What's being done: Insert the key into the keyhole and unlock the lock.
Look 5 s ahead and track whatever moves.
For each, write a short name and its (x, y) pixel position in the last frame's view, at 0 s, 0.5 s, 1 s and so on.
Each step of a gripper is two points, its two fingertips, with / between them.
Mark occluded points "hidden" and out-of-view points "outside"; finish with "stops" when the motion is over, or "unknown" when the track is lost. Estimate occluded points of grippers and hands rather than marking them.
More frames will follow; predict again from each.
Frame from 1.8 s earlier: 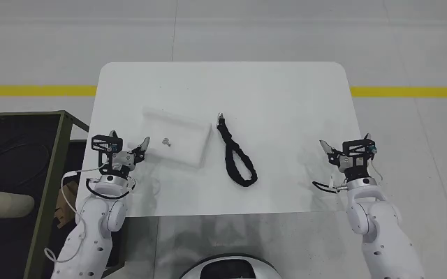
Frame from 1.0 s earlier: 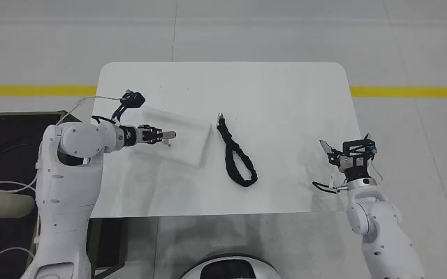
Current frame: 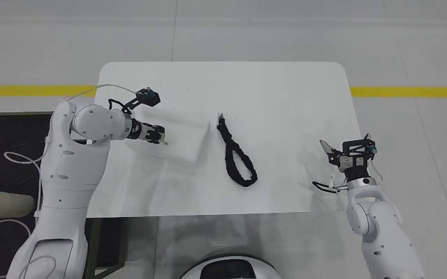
small silver key: (163, 141) (153, 131) (144, 125) (138, 122) stops
white foam pad: (171, 135) (161, 135) (156, 135) stops
black fabric-covered chain lock: (236, 153) (236, 153) (236, 153) (236, 153) (236, 153) (237, 151) (242, 144) stops
robot's left gripper: (165, 136)/(165, 136) (155, 136)/(155, 136) (137, 115)/(137, 115) stops
robot's right gripper: (319, 142)/(365, 136) (319, 142)/(365, 136) (319, 142)/(365, 136) (282, 133)/(318, 121) (206, 169)/(233, 147) (199, 145)/(230, 127) (206, 136)/(235, 114) (219, 128)/(247, 111) (226, 121)/(234, 117) (222, 124)/(235, 116) (216, 126)/(236, 114)

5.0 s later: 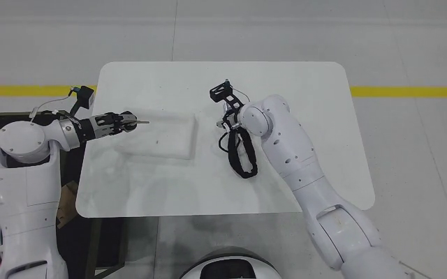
small silver key: (138, 122) (138, 122) (138, 122) (138, 122) (138, 122) (138, 122) (138, 122) (138, 122) (141, 122) (148, 121) (155, 120)
black fabric-covered chain lock: (239, 142) (237, 142) (237, 142) (237, 140) (237, 133) (237, 133) (237, 133) (230, 127) (227, 124) (230, 127) (234, 129)
robot's left gripper: (137, 117)/(137, 117) (137, 117)/(137, 117) (137, 117)/(137, 117) (137, 117)/(137, 117) (137, 117)/(137, 117) (137, 117)/(137, 117) (137, 117)/(137, 117) (137, 117)/(137, 117) (142, 117)/(142, 117) (163, 118)/(163, 118) (155, 116)/(155, 116)
robot's right gripper: (216, 126)/(236, 114) (220, 122)/(231, 115) (215, 126)/(229, 118) (221, 120)/(224, 118) (228, 107)/(229, 107) (228, 107)/(229, 107) (228, 107)/(229, 107) (229, 104)/(229, 104) (225, 115)/(225, 115) (233, 130)/(233, 130) (243, 122)/(243, 121)

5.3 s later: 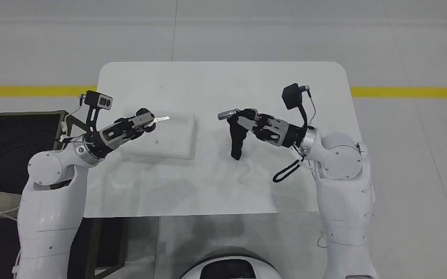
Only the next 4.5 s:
small silver key: (159, 120) (171, 125) (186, 129) (192, 129) (195, 130) (197, 132) (199, 134) (200, 137) (207, 132) (213, 133)
black fabric-covered chain lock: (236, 130) (226, 139) (220, 143) (220, 144) (219, 144) (219, 145) (220, 147) (221, 149) (226, 144) (231, 144)
robot's left gripper: (154, 114)/(153, 114) (166, 118)/(165, 118) (182, 124)/(181, 124) (186, 124)/(186, 124) (188, 124)/(187, 124) (192, 128)/(192, 128) (196, 133)/(195, 133) (201, 140)/(201, 141) (207, 131)/(208, 132) (205, 132)/(206, 133)
robot's right gripper: (237, 120)/(237, 119) (229, 124)/(229, 124) (222, 130)/(222, 129) (221, 130)/(221, 130) (219, 132)/(219, 132) (218, 133)/(218, 132) (220, 131)/(220, 131) (221, 132)/(221, 131) (224, 129)/(225, 129) (229, 127)/(230, 126)

